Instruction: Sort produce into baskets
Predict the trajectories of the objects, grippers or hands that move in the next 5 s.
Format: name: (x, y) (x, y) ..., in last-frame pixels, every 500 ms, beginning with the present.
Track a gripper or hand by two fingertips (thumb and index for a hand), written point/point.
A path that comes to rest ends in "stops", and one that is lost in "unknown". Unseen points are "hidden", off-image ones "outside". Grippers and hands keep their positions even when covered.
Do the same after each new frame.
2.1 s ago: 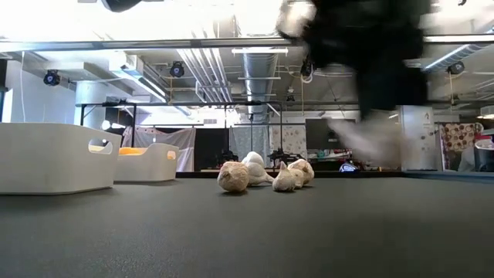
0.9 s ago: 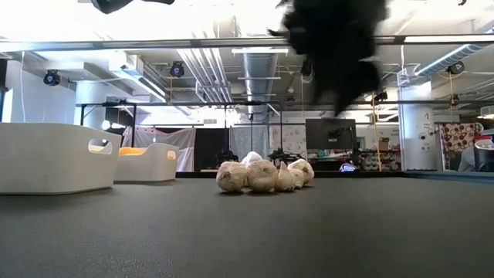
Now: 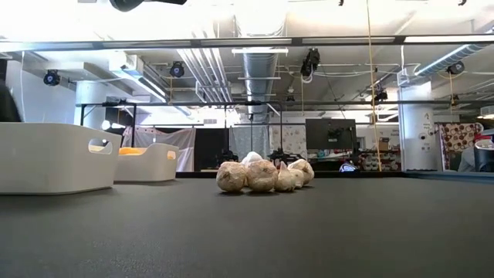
off-white stemmed garlic bulb: hidden hidden hidden hidden hidden hidden hidden (232, 180) (228, 181) (220, 184) (214, 186)
left gripper: (185, 2)/(179, 0) (185, 3)/(179, 0) (183, 4)/(177, 0) (181, 4)/(176, 1) (181, 4)/(176, 1) (182, 3)/(176, 1) (158, 25)/(152, 11) (133, 47)/(127, 22) (145, 84)/(142, 61) (181, 132)/(183, 119) (213, 177)/(218, 170)

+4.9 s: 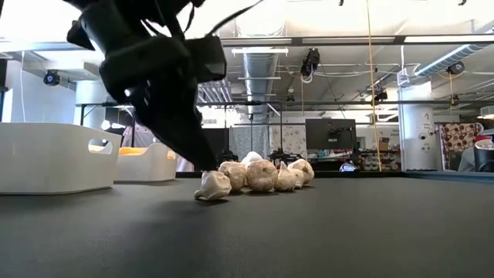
round tan garlic bulb: (232, 177) (232, 177) (232, 177) (232, 177) (232, 177) (232, 177) (232, 177) (232, 177) (232, 177) (227, 171) (208, 149)
off-white stemmed garlic bulb: (214, 186) (214, 186) (185, 181) hidden hidden hidden hidden hidden hidden hidden hidden
left gripper: (210, 171)/(216, 165) (224, 204)/(227, 191) (200, 197)/(201, 184) outside outside outside (45, 39)/(59, 35) (202, 122)/(229, 112) (208, 173)/(244, 167) (211, 181)/(247, 182) (197, 149)/(224, 157)

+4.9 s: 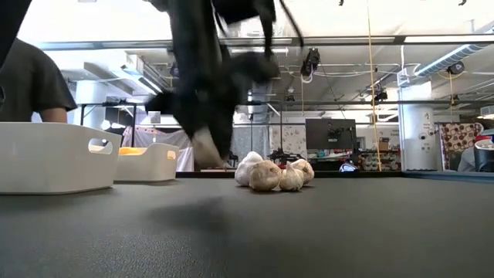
large tan garlic bulb: (265, 176) (265, 176) (265, 176) (265, 176) (265, 176) (265, 176) (265, 176) (265, 176) (265, 176) (262, 175) (254, 127)
left gripper: (197, 149)/(224, 157) outside outside outside outside (130, 80)/(158, 59) (203, 125)/(231, 115) (239, 156)/(258, 149) (247, 176)/(261, 165) (255, 188)/(267, 176) (255, 136)/(269, 125)
hand on the right: outside outside outside (121, 63)/(129, 60) (127, 81)/(134, 82) outside outside outside outside outside outside

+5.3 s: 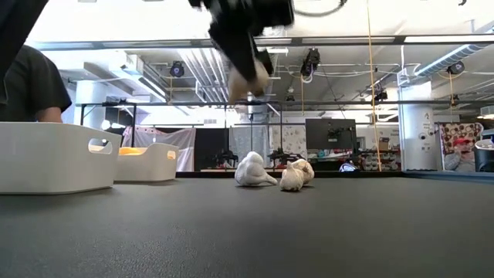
left gripper: (252, 81)/(270, 73) outside outside outside (186, 82)/(203, 58) (226, 130)/(245, 117) (239, 176)/(267, 175) (235, 175)/(263, 176) outside outside outside

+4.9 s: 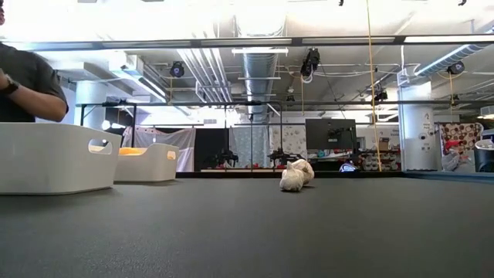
beige garlic bulb: (300, 172) (300, 172) (300, 172) (300, 172) (300, 172) (300, 172) (297, 158) (286, 100) hidden hidden hidden
left gripper: outside outside outside outside outside (281, 167)/(316, 164) (280, 169)/(313, 168) (274, 111)/(297, 110) outside outside outside

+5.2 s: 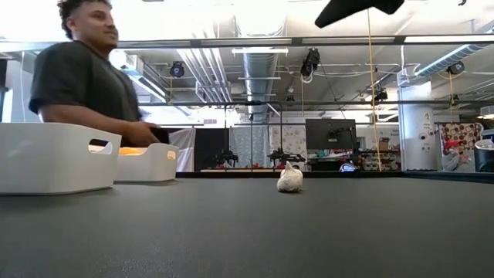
left gripper: outside (229, 79)/(239, 52) (276, 148)/(303, 137) (278, 186)/(310, 188) (292, 184)/(308, 186) (249, 20)/(261, 14) outside outside (40, 32)/(94, 2) (176, 108)/(207, 94) (284, 169)/(297, 168)
right gripper: (316, 22)/(320, 27) outside outside outside outside outside outside (320, 0)/(323, 2) outside outside outside
hand on the left: (159, 127)/(161, 144) (194, 139)/(191, 157) (230, 131)/(240, 151) outside outside (303, 108)/(311, 114) (306, 120)/(320, 137) (302, 129)/(314, 137) outside outside outside

